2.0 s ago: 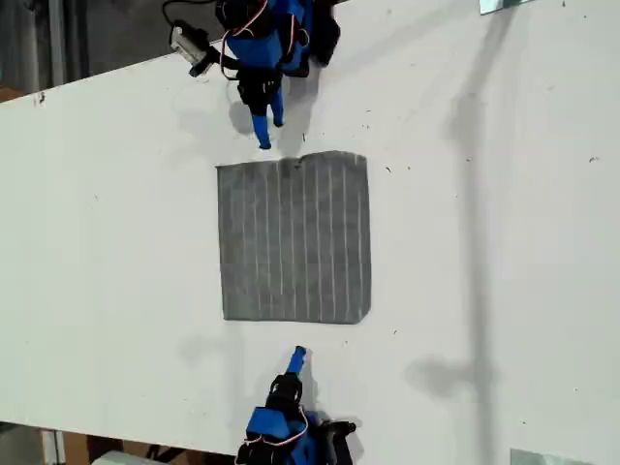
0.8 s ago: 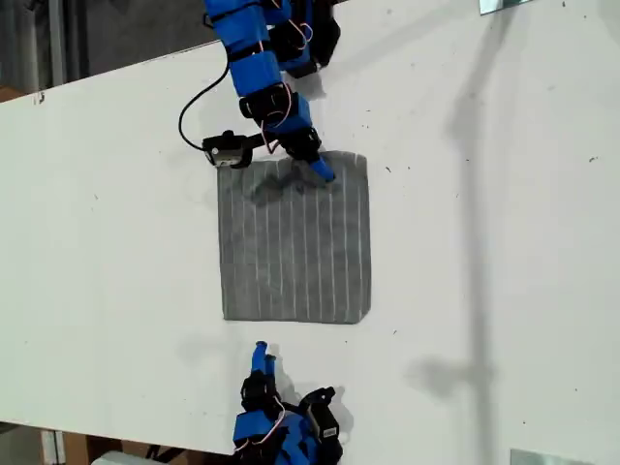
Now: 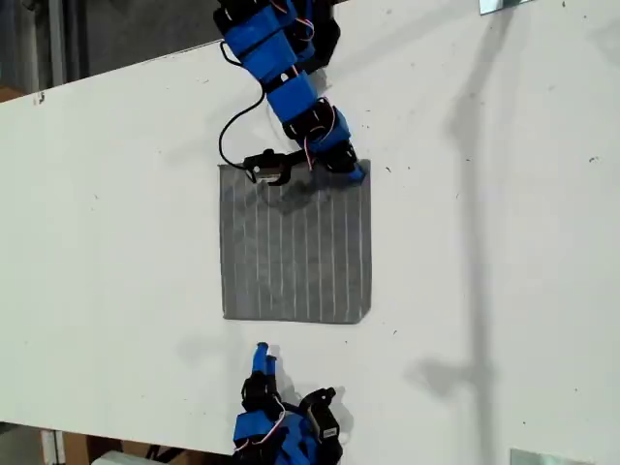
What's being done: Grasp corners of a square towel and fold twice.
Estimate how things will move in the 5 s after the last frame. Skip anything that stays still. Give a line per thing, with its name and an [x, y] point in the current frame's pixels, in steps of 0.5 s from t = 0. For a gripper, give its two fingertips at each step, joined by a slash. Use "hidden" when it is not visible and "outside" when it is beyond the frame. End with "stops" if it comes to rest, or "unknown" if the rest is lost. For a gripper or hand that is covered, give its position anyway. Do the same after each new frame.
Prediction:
gray striped towel: [295, 239] [296, 238] [296, 238] [297, 238] [294, 237] [274, 234] [257, 234] [245, 238] [233, 241] [238, 242] [245, 241]
robot's left gripper: [270, 355]/[265, 347] [296, 356]/[294, 346] [352, 326]/[357, 311] [366, 307]/[372, 294] [366, 294]/[366, 293] [314, 295]/[314, 294] [236, 306]/[236, 306] [212, 311]/[212, 311] [196, 318]/[196, 318] [219, 310]/[219, 309] [241, 314]/[241, 314]
robot's right gripper: [355, 165]/[351, 154] [356, 168]/[355, 167] [357, 167]/[356, 166] [357, 167]/[357, 166] [354, 166]/[354, 166] [289, 168]/[289, 168] [226, 157]/[226, 157] [206, 181]/[206, 180] [195, 182]/[195, 182] [213, 174]/[213, 174] [238, 174]/[238, 173]

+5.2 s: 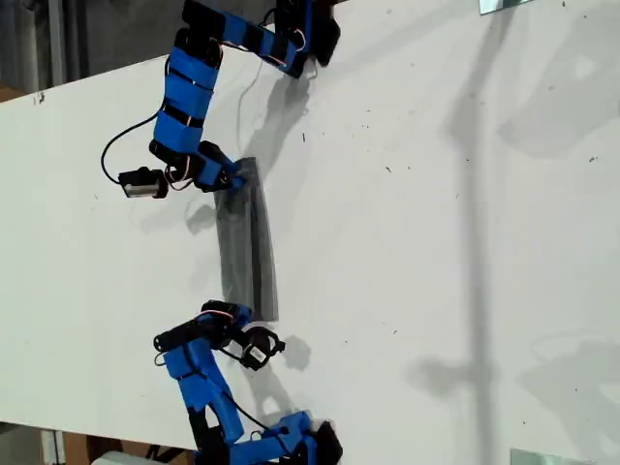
gray striped towel: [246, 241] [247, 241] [246, 242] [246, 242] [236, 202] [234, 197] [234, 199] [234, 200] [232, 206] [236, 211] [236, 211]
robot's left gripper: [245, 319]/[245, 319] [244, 322]/[248, 303] [231, 347]/[233, 328] [232, 353]/[233, 335] [247, 357]/[246, 339] [277, 370]/[271, 359] [287, 364]/[281, 353] [291, 363]/[285, 351] stops
robot's right gripper: [240, 172]/[240, 172] [233, 164]/[230, 142] [227, 153]/[224, 123] [242, 156]/[235, 130] [240, 132]/[240, 131] [229, 115]/[230, 114] [220, 134]/[220, 133] [232, 210]/[231, 209] [224, 221]/[223, 216] [210, 217]/[202, 186] [241, 155]/[241, 133]

